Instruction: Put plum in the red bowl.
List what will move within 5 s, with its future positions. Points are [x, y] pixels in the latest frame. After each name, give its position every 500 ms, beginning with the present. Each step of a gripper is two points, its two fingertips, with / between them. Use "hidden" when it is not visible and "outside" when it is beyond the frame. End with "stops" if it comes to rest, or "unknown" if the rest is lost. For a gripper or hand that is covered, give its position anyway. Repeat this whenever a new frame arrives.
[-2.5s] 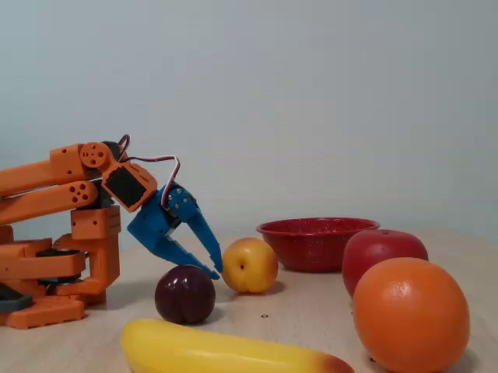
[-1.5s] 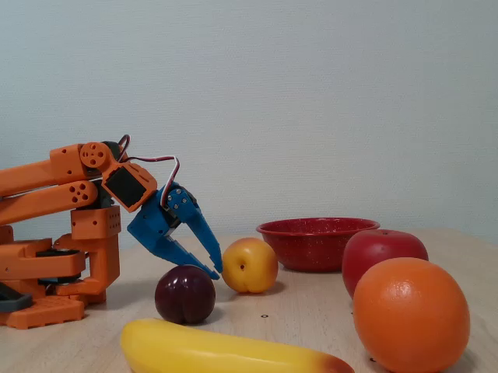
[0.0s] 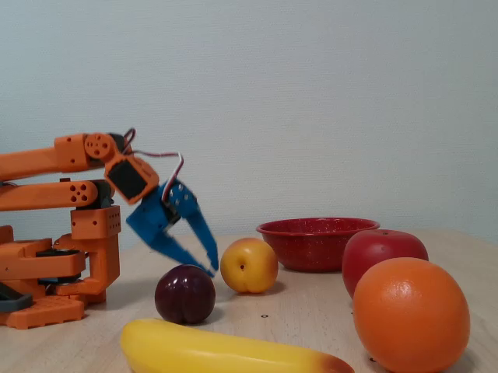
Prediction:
gripper: [214, 276]/[214, 276] [226, 240]/[226, 240] [204, 225]/[204, 225] [169, 229]/[169, 229] [132, 229]/[147, 227] [112, 249]/[175, 247] [114, 263]/[189, 260] [120, 275]/[197, 274] [124, 284]/[202, 285] [131, 291]/[210, 291] [132, 300]/[212, 300]

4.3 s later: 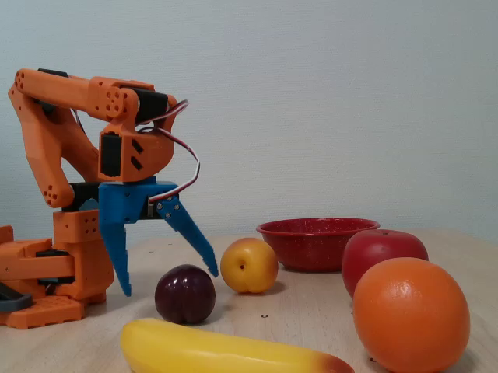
dark purple plum: [185, 295] [185, 295] [185, 295] [185, 295] [185, 295] [177, 296] [172, 296] [171, 290] [181, 261] [203, 224] [220, 202]
gripper: [130, 291]/[207, 291] [129, 297]/[209, 298] [139, 302]/[218, 301] [138, 306]/[218, 305] [140, 309]/[215, 307] [140, 310]/[208, 309] [140, 312]/[200, 311] [132, 308]/[191, 309] [147, 278]/[207, 278] [173, 233]/[236, 230] [205, 215]/[266, 206]

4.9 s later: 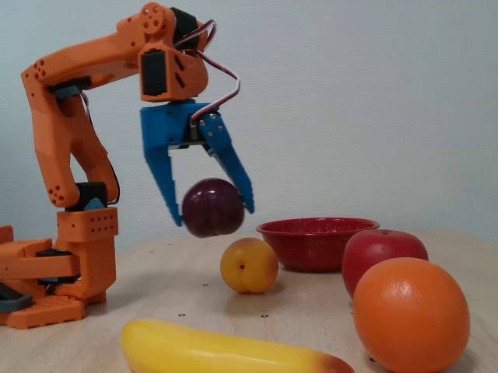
dark purple plum: [213, 207] [247, 179] [281, 150] [282, 165] [295, 197] [308, 216] [315, 227] [317, 234] [316, 238] [310, 239] [304, 241]
gripper: [184, 225]/[246, 221] [260, 176]/[311, 156] [272, 164]/[311, 144] [266, 183]/[299, 166] [280, 215]/[309, 200] [299, 233]/[322, 217] [302, 236]/[331, 218] [309, 229]/[340, 211] [303, 200]/[317, 192] [299, 180]/[299, 180] [288, 158]/[288, 158]

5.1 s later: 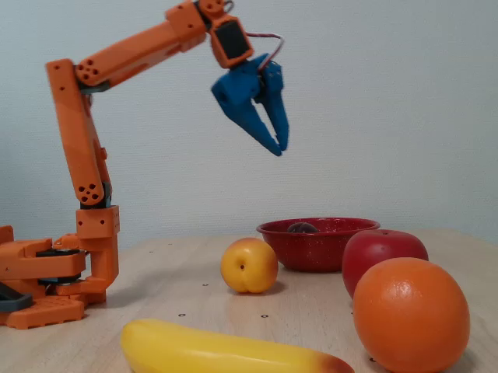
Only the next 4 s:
gripper: [280, 155]/[280, 155] [237, 154]/[237, 154] [201, 172]/[201, 172] [174, 198]/[174, 198] [173, 195]/[173, 195] [214, 233]/[214, 233] [233, 282]/[233, 282] [228, 289]/[228, 289] [228, 289]/[228, 289]

